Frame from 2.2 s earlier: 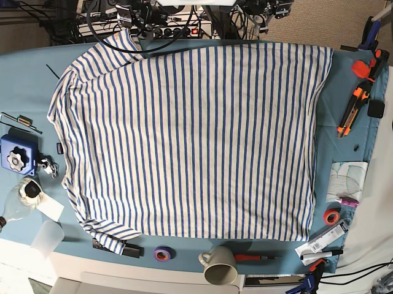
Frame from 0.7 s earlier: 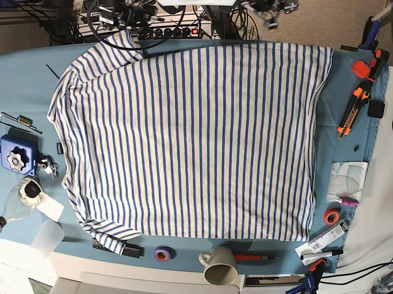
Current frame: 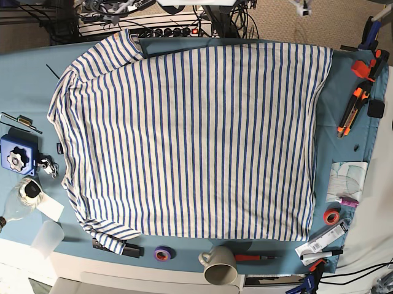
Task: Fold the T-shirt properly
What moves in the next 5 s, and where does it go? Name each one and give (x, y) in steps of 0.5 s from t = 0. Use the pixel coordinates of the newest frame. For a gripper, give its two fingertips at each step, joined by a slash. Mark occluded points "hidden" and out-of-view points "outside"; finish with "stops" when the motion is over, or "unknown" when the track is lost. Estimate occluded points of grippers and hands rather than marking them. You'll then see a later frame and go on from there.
robot's left gripper: outside (306, 2)/(306, 2) (309, 10)/(308, 10) (310, 32)/(309, 32) (311, 47)/(309, 46) (316, 51)/(305, 47) (317, 51)/(306, 48) (318, 52)/(307, 49) stops
robot's right gripper: outside outside outside (143, 11)/(133, 17) (137, 21)/(127, 26) (112, 38)/(101, 42) (61, 64)/(51, 64) (95, 42)/(87, 42) (76, 51)/(69, 50) (53, 51)/(53, 51) (66, 49)/(51, 49)

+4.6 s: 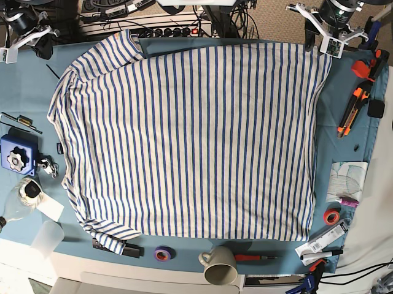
blue-striped white T-shirt: (190, 142) (190, 142) (190, 142) (190, 142) (190, 142) (190, 142) (190, 142) (190, 142) (190, 144) (189, 147) (191, 153)
robot's left gripper: (318, 55)/(307, 51) (317, 55)/(305, 52) (317, 56)/(305, 52) (319, 64)/(302, 59) (329, 64)/(313, 63) (324, 67)/(319, 68) (317, 64)/(316, 64) (326, 69)/(325, 69) (342, 76)/(340, 76) (350, 85)/(349, 85) (353, 105)/(351, 105)
robot's right gripper: (53, 51)/(53, 51) (67, 48)/(52, 48) (102, 56)/(90, 55) (105, 54)/(93, 53) (106, 53)/(94, 52) (103, 51)/(97, 50) (92, 51)/(91, 51) (70, 67)/(69, 67) (55, 68)/(54, 68) (26, 75)/(25, 75) (34, 87)/(33, 87)

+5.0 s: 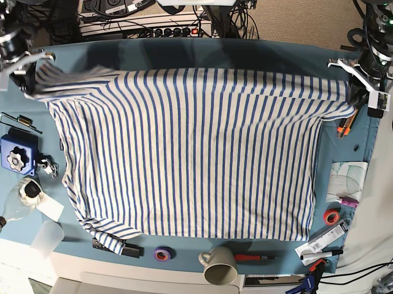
blue-striped white T-shirt: (191, 153) (190, 162) (189, 170) (188, 174) (187, 176) stops
robot's left gripper: (353, 105)/(351, 105) (345, 117)/(344, 117) (336, 133)/(335, 132) (330, 147)/(329, 147) (322, 166)/(321, 166) (324, 183)/(322, 183) (311, 185)/(310, 185) (309, 178)/(303, 177) (315, 183)/(304, 181) (322, 158)/(304, 157) (320, 153)/(304, 153)
robot's right gripper: (34, 87)/(33, 87) (35, 104)/(35, 104) (25, 115)/(25, 115) (46, 130)/(45, 130) (50, 145)/(50, 145) (61, 160)/(60, 160) (59, 166)/(59, 166) (64, 168)/(60, 168) (46, 175)/(38, 172) (50, 170)/(42, 167) (53, 164)/(46, 161)

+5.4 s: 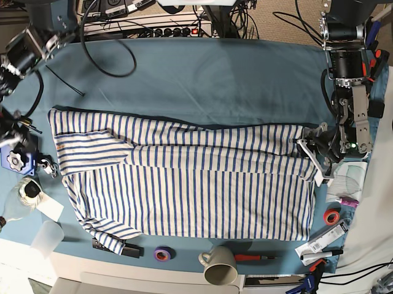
blue-striped white T-shirt: (185, 178) (184, 177) (184, 176) (184, 176) (184, 176) (185, 177) (185, 177) (186, 178) (187, 177) (191, 173) (194, 167)
robot's left gripper: (312, 149)/(299, 148) (316, 137)/(302, 134) (315, 139)/(301, 136) (315, 143)/(301, 140) (315, 144)/(301, 141) (315, 144)/(301, 141) (315, 140)/(301, 137) (315, 144)/(300, 142) (309, 142)/(307, 142) (310, 141)/(308, 140) (330, 128)/(328, 128)
robot's right gripper: (37, 143)/(31, 139) (37, 137)/(31, 132) (63, 147)/(56, 145) (58, 140)/(51, 136) (56, 131)/(47, 127) (70, 126)/(61, 123) (72, 128)/(63, 124) (72, 128)/(63, 124) (68, 127)/(67, 126) (55, 136)/(53, 136) (60, 121)/(58, 121)

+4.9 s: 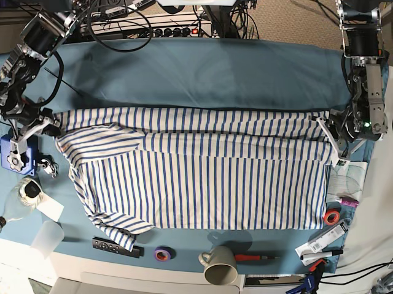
blue-striped white T-shirt: (194, 170) (193, 156) (194, 145) (199, 137) (203, 129) (205, 124) stops
robot's left gripper: (329, 131)/(327, 131) (328, 111)/(326, 110) (349, 102)/(347, 102) (349, 92)/(347, 92) (354, 92)/(346, 91) (360, 137)/(349, 135) (345, 142)/(329, 138) stops
robot's right gripper: (60, 126)/(58, 125) (55, 103)/(53, 102) (43, 84)/(42, 83) (44, 81)/(43, 81) (46, 81)/(38, 80) (44, 109)/(37, 107) (51, 140)/(43, 139) (75, 173)/(62, 172) (88, 161)/(76, 159) (87, 155)/(87, 155) (89, 162)/(88, 162)

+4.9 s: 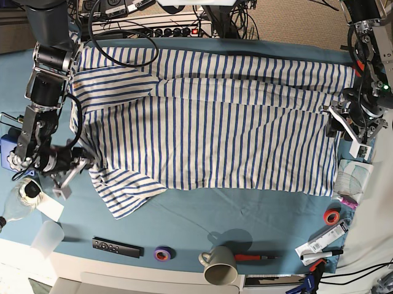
robot's left gripper: (344, 141)/(327, 137) (344, 141)/(327, 137) (344, 141)/(327, 138) (344, 141)/(327, 138) (344, 141)/(327, 138) (344, 141)/(327, 138) (344, 142)/(327, 138) (346, 157)/(329, 154) (341, 181)/(326, 182) (336, 184)/(322, 184) (327, 184)/(317, 182)
robot's right gripper: (92, 159)/(92, 159) (91, 136)/(90, 136) (99, 116)/(98, 116) (101, 119)/(91, 122) (73, 139)/(62, 141) (73, 171)/(65, 169) (105, 164)/(96, 163) (117, 170)/(108, 168) stops

